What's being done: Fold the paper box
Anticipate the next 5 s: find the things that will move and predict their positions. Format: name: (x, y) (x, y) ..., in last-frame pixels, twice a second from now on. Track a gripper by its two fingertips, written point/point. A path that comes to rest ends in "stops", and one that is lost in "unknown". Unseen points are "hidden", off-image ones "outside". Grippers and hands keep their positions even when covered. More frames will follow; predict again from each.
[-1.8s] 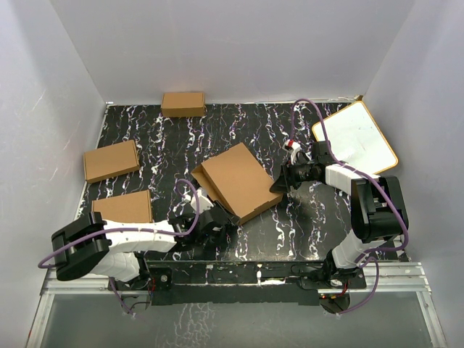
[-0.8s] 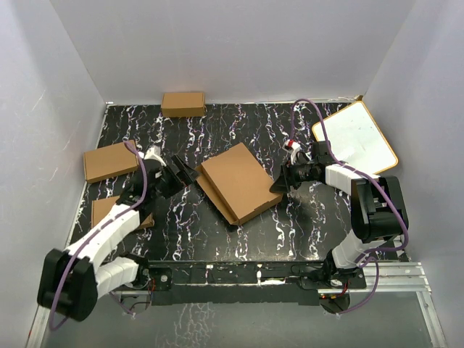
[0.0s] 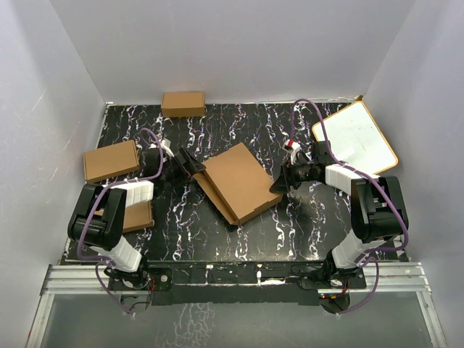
robot's left gripper: (190, 177)/(205, 166) (191, 175)/(205, 165) (197, 169)/(203, 163) (199, 167)/(203, 163) (197, 169)/(203, 164) (197, 169)/(204, 163) (203, 163)/(204, 162) (191, 170)/(204, 161) (218, 214)/(234, 208) (222, 224)/(240, 218) (226, 220)/(239, 214)

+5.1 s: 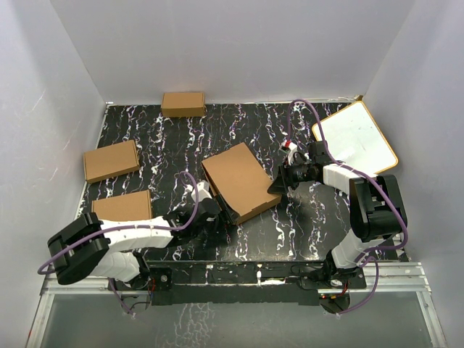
robot's left gripper: (227, 220)/(238, 214) (232, 217)/(238, 215) (233, 218)/(237, 215) (234, 221)/(240, 217) (234, 221)/(237, 219) (235, 219)/(239, 217) (234, 220)/(240, 216) (221, 200)/(243, 198) (204, 194)/(218, 186) (203, 198)/(217, 191) (203, 200)/(216, 191)
robot's right gripper: (268, 190)/(272, 186) (267, 190)/(272, 186) (268, 190)/(272, 186) (267, 190)/(272, 186) (267, 190)/(272, 186) (267, 190)/(272, 185) (267, 190)/(272, 185) (266, 193)/(271, 187) (264, 187)/(271, 182) (256, 180)/(262, 178) (260, 183)/(262, 184)

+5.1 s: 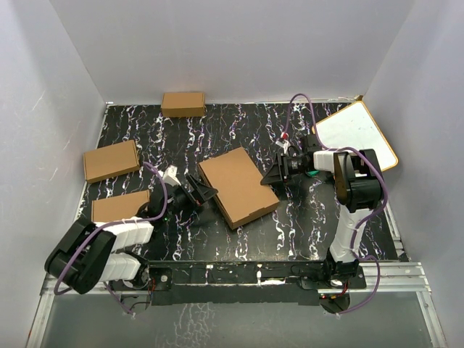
large brown cardboard box: (238, 188) (239, 188) (239, 188) (231, 181) (206, 169) (172, 158) (139, 143) (103, 123) (105, 134) (116, 152) (122, 157)
robot's left gripper: (204, 199)/(217, 190) (209, 200)/(220, 189) (218, 196)/(226, 187) (214, 192)/(221, 185) (177, 157)/(188, 150) (150, 147)/(165, 143) (122, 128)/(138, 128) (97, 122)/(112, 125) (100, 129)/(120, 137) (118, 137)/(143, 143) (138, 147)/(162, 148)
robot's right gripper: (261, 182)/(264, 183) (263, 182)/(265, 183) (263, 182)/(265, 183) (272, 176)/(277, 177) (285, 174)/(292, 169) (285, 174)/(292, 169) (285, 173)/(291, 168) (284, 174)/(290, 169) (283, 175)/(289, 170) stops

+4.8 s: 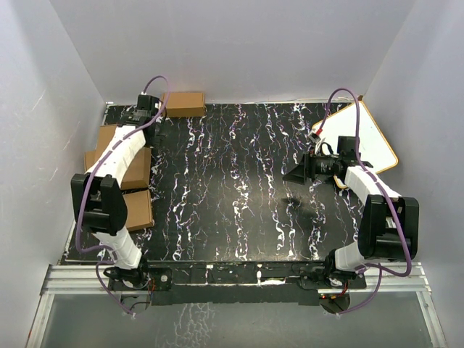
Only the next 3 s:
robot's left gripper: (127, 143)/(153, 147) (165, 164)/(167, 164) (154, 170)/(167, 168) (166, 147)/(185, 145) (170, 144)/(187, 142) stops
robot's right gripper: (283, 176)/(289, 172) (284, 180)/(290, 175) (287, 180)/(294, 174) (303, 142)/(322, 123) (310, 122)/(334, 108) (316, 117)/(343, 109) (316, 116)/(343, 109)

